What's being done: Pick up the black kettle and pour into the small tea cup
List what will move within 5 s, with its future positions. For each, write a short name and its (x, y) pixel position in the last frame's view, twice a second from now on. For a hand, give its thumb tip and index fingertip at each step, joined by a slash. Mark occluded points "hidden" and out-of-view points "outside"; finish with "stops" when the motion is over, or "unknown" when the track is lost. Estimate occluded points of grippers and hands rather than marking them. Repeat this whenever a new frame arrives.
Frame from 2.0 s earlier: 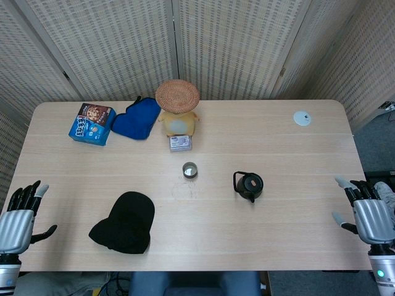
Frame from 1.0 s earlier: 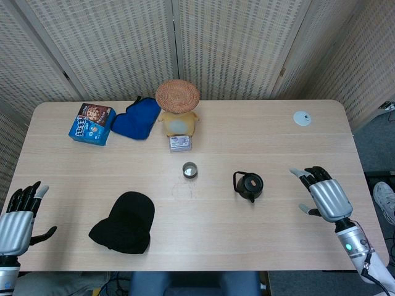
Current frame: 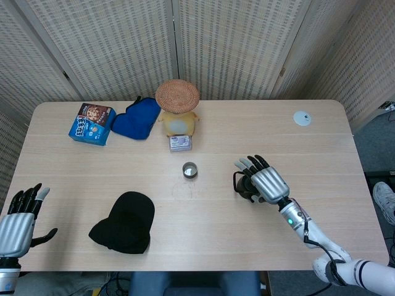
black kettle: (249, 186) (249, 186) (247, 184) (247, 181) (247, 179) (247, 179) (248, 179) (251, 180) (252, 181) (251, 179) (247, 176)
left robot hand: (57, 229)/(49, 188) (51, 231)/(43, 190) stops
right robot hand: (252, 197)/(235, 163) (241, 194)/(223, 160) (233, 179)/(218, 152) (229, 172)/(218, 142) (229, 167)/(218, 139) (231, 165)/(220, 142) (235, 165)/(223, 145) (243, 175)/(230, 150) (262, 196)/(249, 168) (273, 193)/(254, 157) (268, 189)/(249, 153)

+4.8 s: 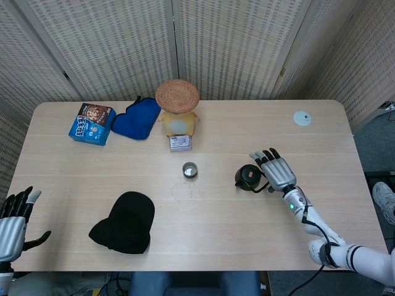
black kettle: (249, 178) (245, 173) (242, 170) (242, 170) (242, 170) (242, 170) (242, 170) (241, 170) (241, 170) stops
right robot hand: (269, 190)/(250, 154) (266, 186)/(247, 151) (267, 185)/(250, 151) (270, 188)/(256, 158) (265, 192)/(251, 165) (251, 194)/(249, 169) (242, 195)/(247, 171) (241, 195)/(246, 172) (239, 197)/(244, 174) (240, 200)/(245, 177) (243, 203)/(247, 180)

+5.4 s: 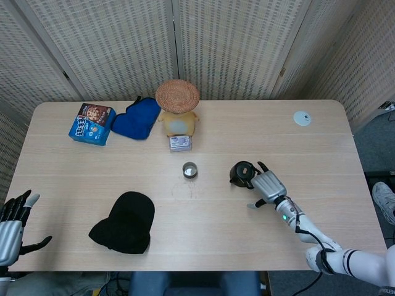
black kettle: (244, 174) (246, 177) (248, 183) (246, 182) (246, 180) (240, 174) (229, 166) (218, 159) (209, 156) (205, 154) (204, 153)
left robot hand: (52, 236)/(39, 195) (51, 236)/(38, 195) (52, 236)/(39, 194) (54, 235)/(41, 194) (52, 235)/(40, 194) (51, 236)/(37, 195) (49, 238)/(35, 196) (46, 239)/(31, 198) (43, 241)/(28, 200) (42, 242)/(26, 202) (42, 243)/(25, 202)
right robot hand: (248, 205)/(249, 182) (246, 200)/(248, 176) (241, 189)/(248, 176) (238, 188)/(249, 176) (238, 177)/(248, 174) (230, 168)/(241, 167) (216, 160)/(227, 159) (203, 156)/(214, 154) (194, 155)/(204, 152) (188, 156)/(199, 152) (186, 159)/(197, 153)

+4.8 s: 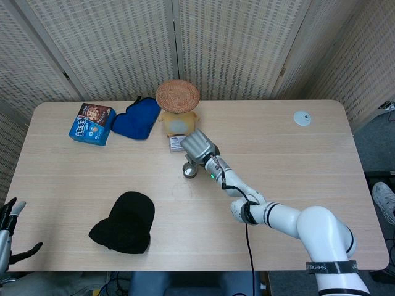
black kettle: (204, 154) (203, 153) (204, 152) (205, 152) (205, 151) (205, 151) (205, 151) (204, 152) (204, 153) (202, 157) (222, 158)
right robot hand: (186, 156)/(197, 152) (185, 164)/(195, 154) (186, 166)/(195, 155) (186, 167)/(196, 155) (186, 167)/(196, 155) (185, 167)/(195, 155) (185, 168)/(195, 155) (185, 169)/(194, 157) (185, 168)/(194, 156) (184, 168)/(194, 157) (206, 161)/(216, 156)

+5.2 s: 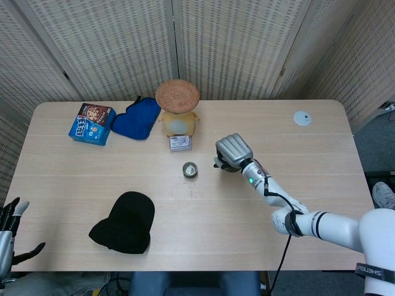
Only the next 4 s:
black kettle: (230, 159) (242, 171) (246, 175) (245, 175) (243, 176) stops
left robot hand: (44, 243)/(29, 202) (52, 241)/(39, 200) (55, 241)/(43, 200) (57, 241)/(45, 200) (57, 241)/(46, 200) (57, 241)/(45, 199) (57, 241)/(46, 200) (57, 241)/(45, 199) (59, 238)/(48, 196)
right robot hand: (215, 158)/(225, 156) (230, 168)/(241, 166) (236, 176)/(246, 169) (235, 182)/(245, 171) (234, 184)/(244, 172) (235, 185)/(244, 173) (237, 187)/(243, 174) (238, 187)/(238, 165) (250, 180)/(246, 145)

